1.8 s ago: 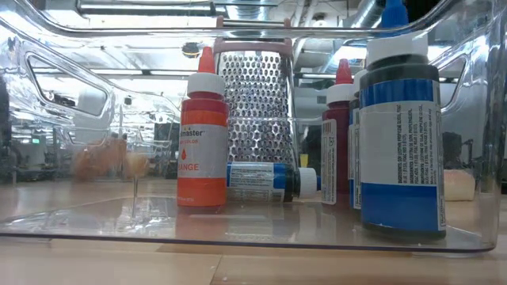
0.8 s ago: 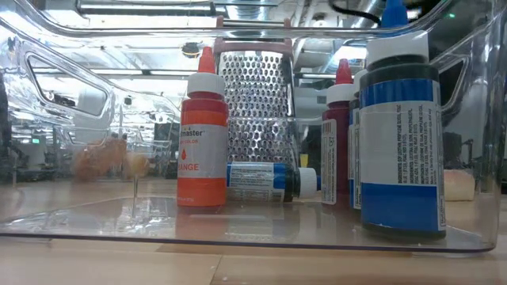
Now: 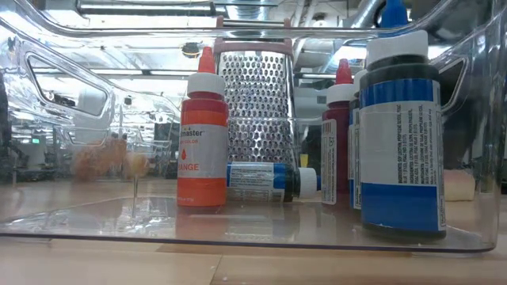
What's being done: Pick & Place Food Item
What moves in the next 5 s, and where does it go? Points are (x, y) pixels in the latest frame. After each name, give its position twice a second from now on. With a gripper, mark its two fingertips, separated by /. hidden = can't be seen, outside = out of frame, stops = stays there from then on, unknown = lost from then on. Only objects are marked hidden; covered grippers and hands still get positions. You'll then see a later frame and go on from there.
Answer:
tan donut: (455, 185) (452, 167) (449, 148) hidden hidden hidden hidden hidden hidden hidden hidden
robot's right gripper: (451, 156)/(452, 162) (444, 187)/(440, 181) (440, 178)/(438, 173) outside outside outside outside outside outside outside outside

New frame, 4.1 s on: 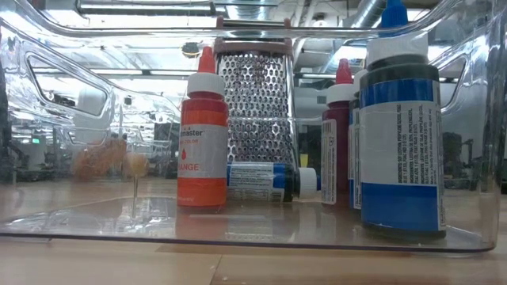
tan donut: hidden hidden (157, 23) (139, 73) (131, 121) (125, 149) (125, 155) (123, 160) stops
robot's left gripper: outside outside outside (143, 66)/(147, 67) (130, 117)/(135, 121) (121, 140)/(127, 144) (124, 126)/(137, 130) (164, 81)/(168, 65) (138, 2)/outside (111, 17)/outside (118, 52)/(90, 32)

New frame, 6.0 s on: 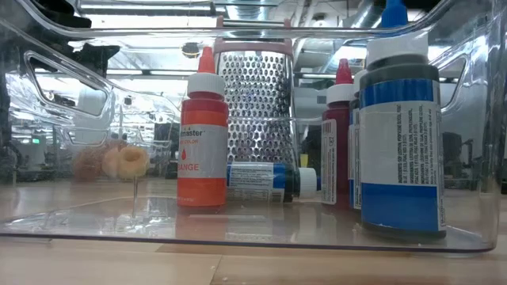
red food coloring bottle: (342, 141) (328, 142) (346, 142) stops
robot's right gripper: outside outside/(252, 40) outside outside (435, 29)/(398, 56) (453, 54)/(415, 76) (431, 56)/(404, 68) (404, 74)/(388, 85) stops

